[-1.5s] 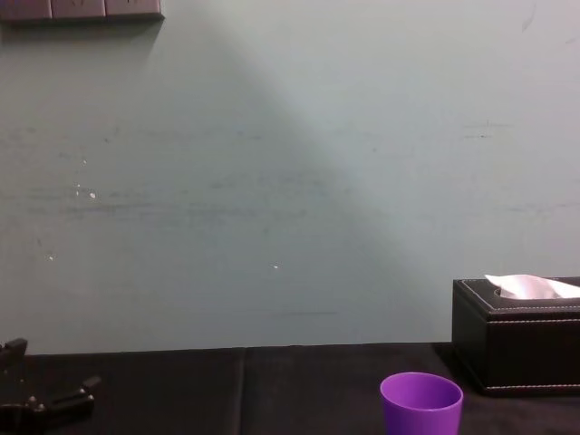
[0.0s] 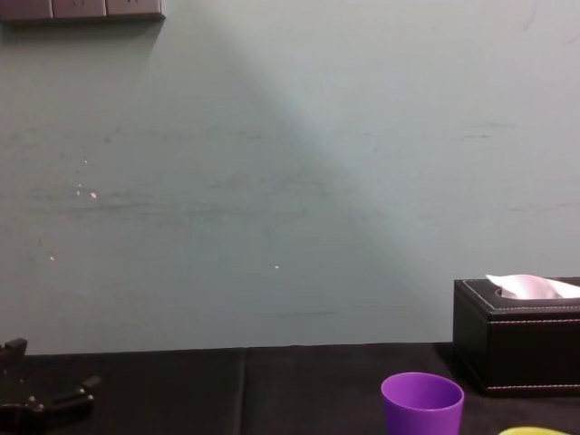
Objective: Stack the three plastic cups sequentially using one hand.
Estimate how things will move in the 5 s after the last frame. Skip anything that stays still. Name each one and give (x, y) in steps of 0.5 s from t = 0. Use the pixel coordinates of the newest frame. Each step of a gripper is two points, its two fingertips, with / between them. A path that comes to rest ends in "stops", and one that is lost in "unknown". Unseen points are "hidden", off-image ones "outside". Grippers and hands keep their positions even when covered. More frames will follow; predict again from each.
lime green plastic cup: (535, 433) (569, 383) (542, 330) (481, 312) (449, 319) (428, 333) (427, 356) (428, 366) (425, 384) (423, 402) (421, 413)
right gripper: outside (565, 370)/(578, 339) (510, 324)/(555, 298) (442, 303)/(496, 279) (411, 310)/(463, 287) (392, 325)/(443, 301) (392, 349)/(443, 324) (393, 360)/(444, 334) (404, 356)/(461, 327) (415, 352)/(479, 320) (421, 350)/(489, 315)

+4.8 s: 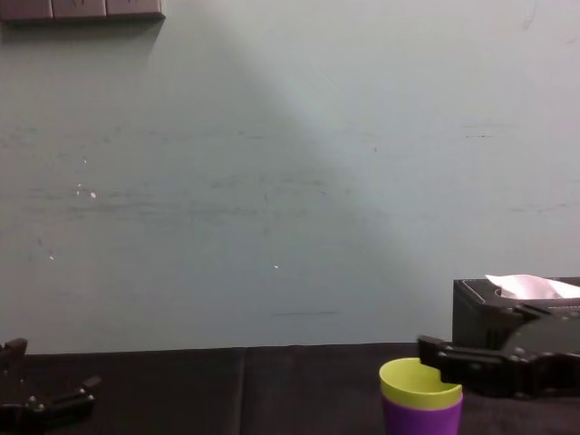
blue plastic cup: hidden hidden hidden hidden hidden hidden hidden hidden (485, 413) (527, 353) (497, 313)
right gripper: (421, 350)/(489, 315) outside outside outside outside outside outside outside outside (481, 358)/(541, 328) (451, 314)/(508, 288)

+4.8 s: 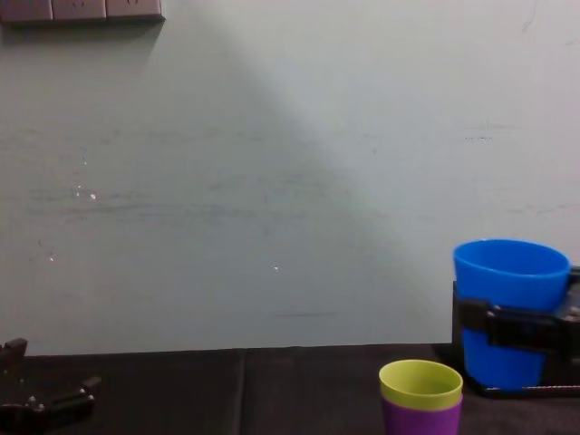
blue plastic cup: (509, 313) (478, 313) (447, 314) (430, 325) (427, 340) (427, 341) (421, 401) stops
right gripper: (462, 314)/(520, 287) (434, 314)/(490, 288) (406, 314)/(460, 289) (391, 324)/(443, 300) (389, 340)/(441, 314) (386, 341)/(442, 314) (387, 338)/(448, 307) (430, 320)/(489, 292) (524, 326)/(578, 298) outside outside

